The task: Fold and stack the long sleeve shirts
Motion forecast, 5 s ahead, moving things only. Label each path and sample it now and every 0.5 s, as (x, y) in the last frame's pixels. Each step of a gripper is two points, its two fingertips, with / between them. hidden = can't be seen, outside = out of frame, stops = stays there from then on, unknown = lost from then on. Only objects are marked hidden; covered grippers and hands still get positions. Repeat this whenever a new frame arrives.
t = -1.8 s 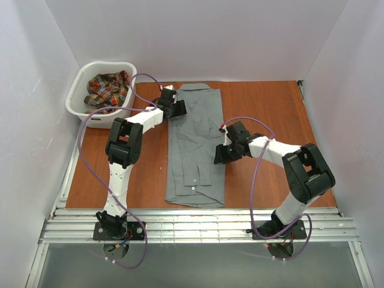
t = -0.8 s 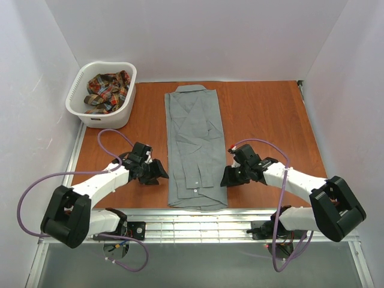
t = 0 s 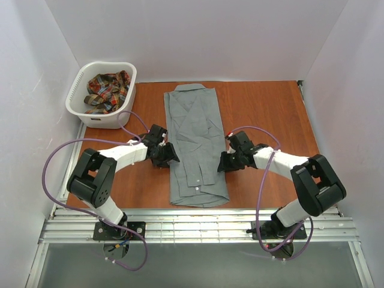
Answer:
grey long sleeve shirt: (196, 147) (196, 147) (196, 148) (196, 148) (196, 144) (197, 132) (197, 123) (195, 118) (194, 113) stops
left gripper: (169, 167)/(179, 161) (158, 191)/(172, 186) (163, 195)/(172, 189) (167, 199)/(173, 192) (170, 189)/(173, 183) (171, 159)/(175, 154) (172, 139)/(176, 134) (171, 134)/(175, 130) (171, 129)/(175, 125) (173, 121)/(176, 118) (176, 115)/(179, 112)
right gripper: (218, 171)/(226, 172) (221, 185)/(232, 187) (222, 188)/(229, 191) (223, 190)/(227, 195) (223, 180)/(225, 184) (221, 150)/(224, 153) (220, 129)/(223, 131) (218, 121)/(221, 123) (217, 112)/(220, 115) (219, 111)/(222, 112) (220, 117)/(224, 118)

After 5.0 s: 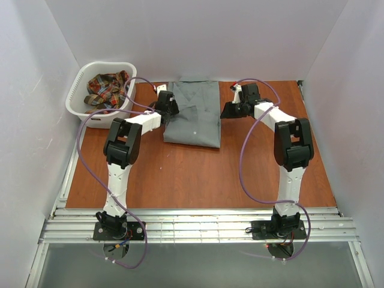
grey long sleeve shirt: (193, 113) (193, 113) (192, 113) (192, 119) (196, 151) (196, 151) (197, 150) (198, 150) (198, 148) (199, 144) (199, 140)
left gripper: (176, 115)/(179, 112) (177, 121)/(175, 112) (178, 127)/(170, 113) (163, 149)/(172, 145) (158, 185)/(170, 178) (162, 161)/(176, 155) (165, 158)/(175, 154) (168, 156)/(174, 153) (171, 153)/(173, 151) (173, 149)/(175, 146) (175, 145)/(176, 142)
right gripper: (220, 117)/(224, 118) (214, 128)/(220, 128) (208, 139)/(216, 139) (211, 148)/(218, 149) (218, 186)/(226, 186) (222, 154)/(230, 155) (221, 153)/(227, 154) (219, 151)/(224, 153) (219, 150)/(223, 152) (222, 149)/(225, 151) (224, 148)/(227, 150)

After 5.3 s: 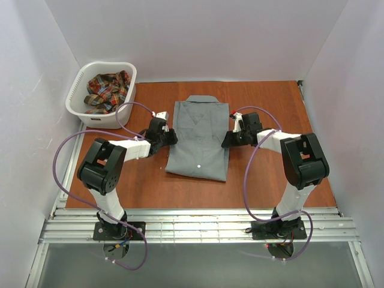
grey long sleeve shirt: (200, 139) (200, 139) (200, 141) (200, 141) (200, 142) (200, 142) (201, 141) (202, 141) (203, 141) (204, 141) (215, 149)
left gripper: (175, 144)/(178, 140) (175, 138)/(182, 133) (173, 176)/(179, 172) (173, 176)/(179, 171) (177, 168)/(184, 164) (182, 149)/(190, 145) (179, 156)/(189, 153) (164, 172)/(180, 165) (163, 181)/(176, 175) (168, 177)/(173, 172) (161, 148)/(167, 145)
right gripper: (221, 145)/(225, 148) (212, 140)/(221, 144) (192, 174)/(202, 176) (207, 176)/(213, 180) (212, 173)/(218, 177) (212, 147)/(219, 151) (216, 149)/(223, 153) (222, 162)/(230, 165) (217, 171)/(223, 181) (210, 175)/(218, 186) (181, 179)/(189, 191)

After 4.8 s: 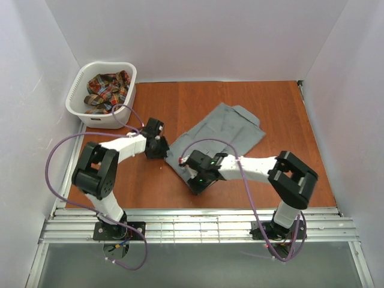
grey long sleeve shirt: (215, 145) (215, 157) stops
left gripper: (164, 158)/(169, 154) (156, 128)/(163, 125) (156, 181)/(169, 173) (159, 181)/(172, 173) (162, 174)/(174, 168) (184, 167)/(191, 163) (200, 185)/(210, 173) (199, 186)/(212, 175) (200, 186)/(212, 176) (200, 187)/(212, 176) (196, 190)/(206, 178)
right gripper: (188, 182)/(196, 194) (169, 172)/(175, 184) (222, 154)/(224, 169) (226, 148)/(228, 163) (213, 146)/(212, 161) (211, 143)/(210, 157) (222, 127)/(217, 143) (219, 127)/(215, 141) (213, 132)/(215, 139) (206, 136)/(215, 137) (199, 127)/(208, 131)

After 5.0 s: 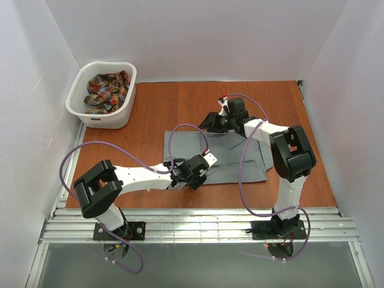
grey long sleeve shirt: (215, 157) (217, 157) (218, 156) (223, 157) (233, 158) (238, 156) stops
left gripper: (196, 190)/(206, 178) (194, 187)/(205, 174) (198, 183)/(209, 170) (203, 182)/(215, 169) (212, 185)/(224, 173) (222, 185)/(234, 174) (223, 187)/(234, 174) (221, 172)/(230, 163) (219, 157)/(226, 153) (204, 136)/(212, 133) (198, 142)/(207, 136)
right gripper: (199, 127)/(208, 131) (191, 132)/(200, 136) (193, 127)/(201, 130) (203, 128)/(210, 130) (217, 134)/(223, 137) (217, 137)/(224, 139) (223, 134)/(229, 136) (226, 135)/(232, 137) (229, 136)/(236, 138) stops

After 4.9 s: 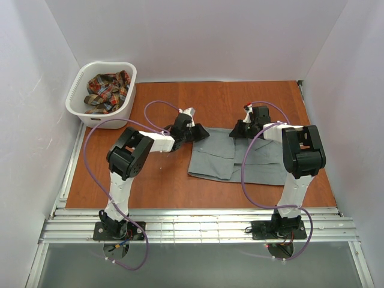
grey long sleeve shirt: (241, 157) (237, 158) (234, 159) (231, 159) (229, 158) (229, 155) stops
left gripper: (199, 140)/(209, 135) (191, 146)/(199, 142) (187, 144)/(195, 139) (183, 141)/(190, 136) (183, 171)/(190, 166) (177, 179)/(186, 172) (179, 180)/(188, 174) (173, 181)/(182, 174) (166, 181)/(175, 172) (166, 180)/(175, 164) (174, 174)/(181, 158)
right gripper: (229, 136)/(236, 138) (230, 131)/(239, 134) (222, 139)/(231, 142) (214, 147)/(222, 150) (212, 173)/(219, 175) (215, 175)/(222, 176) (208, 172)/(215, 181) (197, 179)/(205, 190) (184, 190)/(195, 198) stops

